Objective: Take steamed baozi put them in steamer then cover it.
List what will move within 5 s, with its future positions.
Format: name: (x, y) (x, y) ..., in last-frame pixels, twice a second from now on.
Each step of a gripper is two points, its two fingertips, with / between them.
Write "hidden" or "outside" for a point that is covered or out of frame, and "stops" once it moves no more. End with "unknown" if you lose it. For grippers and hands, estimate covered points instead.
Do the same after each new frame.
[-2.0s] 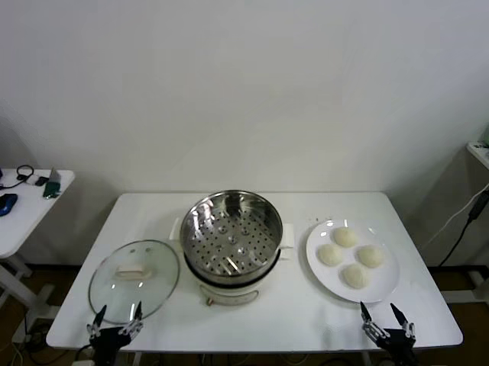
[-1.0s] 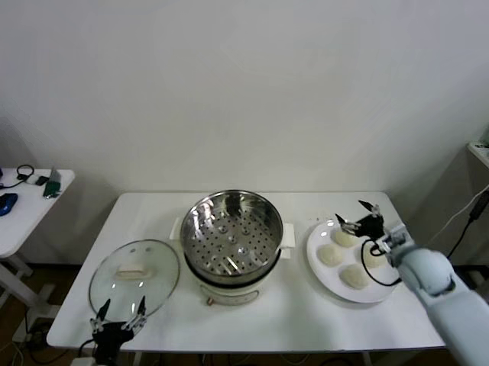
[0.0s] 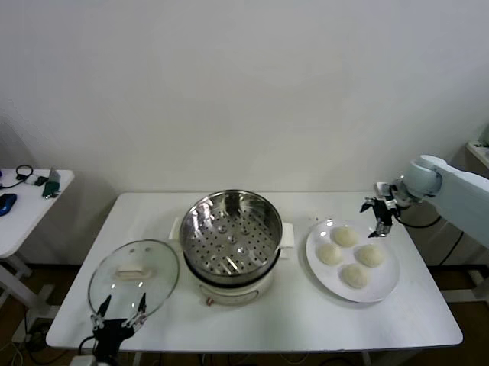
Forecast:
white baozi: (345, 236) (345, 236) (345, 236) (341, 223) (336, 210) (322, 192) (273, 184) (243, 210) (235, 218) stops
robot's right gripper: (359, 213)/(365, 238) (346, 218)/(352, 241) (342, 222)/(346, 245) (341, 224)/(346, 244) (340, 218)/(345, 237) (308, 171)/(322, 191) (248, 186)/(273, 198) (226, 210)/(251, 215) (221, 216)/(245, 219) (225, 204)/(253, 211) (292, 180)/(313, 202)

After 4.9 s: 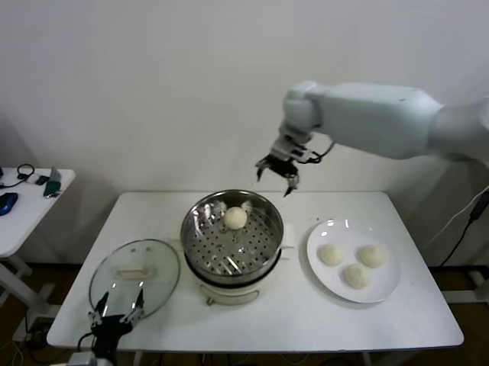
white baozi: (330, 255) (330, 255) (330, 255) (329, 255) (329, 255) (329, 233) (317, 214) (254, 215) (215, 224) (204, 234) (203, 234)
robot's right gripper: (273, 178)/(296, 197) (334, 209)/(345, 236) (336, 230)/(343, 255) (329, 239)/(334, 264) (328, 242)/(332, 264) (329, 238)/(333, 256) (315, 188)/(320, 208) (241, 195)/(248, 217) (208, 218)/(215, 239) (203, 225)/(209, 245) (213, 210)/(221, 237)

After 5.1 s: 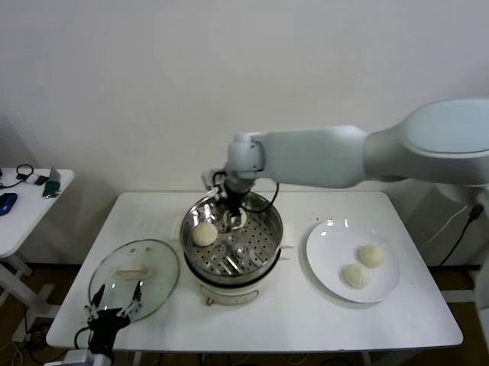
white baozi: (355, 276) (355, 276) (355, 276) (355, 276) (354, 275) (354, 272) (341, 223) (305, 227) (263, 245) (232, 261) (228, 261)
robot's right gripper: (223, 204)/(232, 231) (318, 199)/(329, 227) (358, 241)/(369, 270) (356, 254)/(365, 281) (351, 259)/(359, 286) (349, 262)/(355, 284) (337, 220)/(347, 240) (272, 183)/(294, 198) (230, 239)/(257, 242) (220, 263)/(246, 263) (211, 257)/(243, 259)

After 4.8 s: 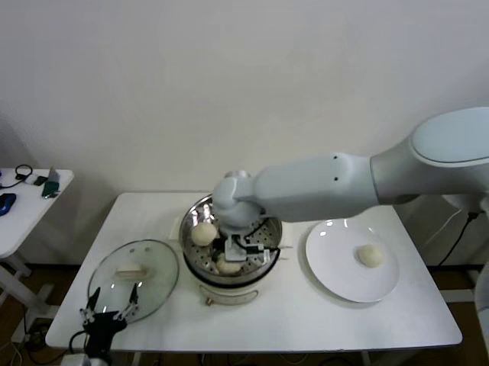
white baozi: (371, 255) (371, 255) (371, 255) (371, 255) (371, 255) (369, 255) (364, 238) (323, 203) (276, 211) (259, 232) (257, 237)
robot's right gripper: (215, 262)/(242, 263) (230, 239)/(262, 247) (318, 200)/(339, 225) (369, 221)/(382, 247) (371, 237)/(381, 262) (366, 244)/(374, 266) (365, 238)/(371, 256) (325, 185)/(332, 205) (265, 201)/(274, 222) (256, 225)/(265, 245) (253, 223)/(263, 245)

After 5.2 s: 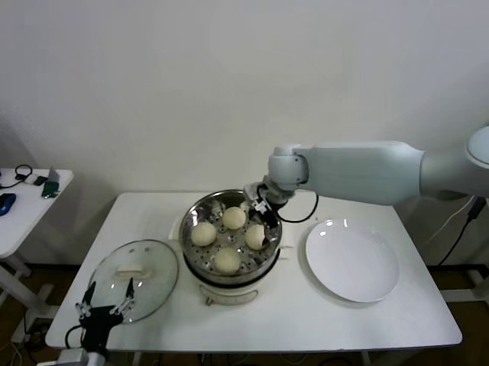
robot's left gripper: (94, 283)/(130, 279) (91, 279)/(127, 275) (92, 269)/(129, 266) (91, 265)/(128, 265) (82, 261)/(120, 265) (79, 260)/(105, 271) (107, 264)/(121, 278) (118, 264)/(128, 279) (119, 257)/(128, 273) (121, 258)/(126, 269) (125, 264)/(126, 265)
robot's right gripper: (250, 220)/(262, 246) (243, 178)/(245, 206) (291, 120)/(273, 143) (358, 137)/(332, 153) (398, 212)/(369, 221) (390, 265)/(360, 268) (378, 286)/(348, 288) (378, 296)/(347, 296) (380, 300)/(348, 300) stops

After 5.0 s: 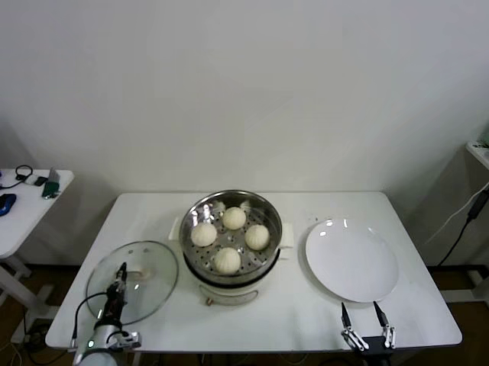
glass lid with cream handle: (132, 283) (122, 266) (120, 230) (163, 230) (206, 231) (232, 232) stops
robot's left gripper: (125, 264)/(126, 265) (114, 251)/(115, 252) (103, 212)/(105, 214) (145, 199)/(146, 200) (206, 204)/(207, 205) (229, 207)/(229, 209) (227, 208)/(227, 210) (226, 211)/(226, 212) (225, 207)/(226, 212) (218, 203)/(225, 221) (169, 212)/(194, 231)
robot's right gripper: (377, 302)/(345, 302) (376, 304)/(344, 304) (375, 309)/(343, 309) (368, 308)/(337, 308) (368, 307)/(337, 307) (371, 309)/(340, 309) (374, 309)/(343, 310) (373, 310)/(342, 311) (373, 309)/(342, 310) (374, 309)/(343, 308) (381, 304)/(350, 302)

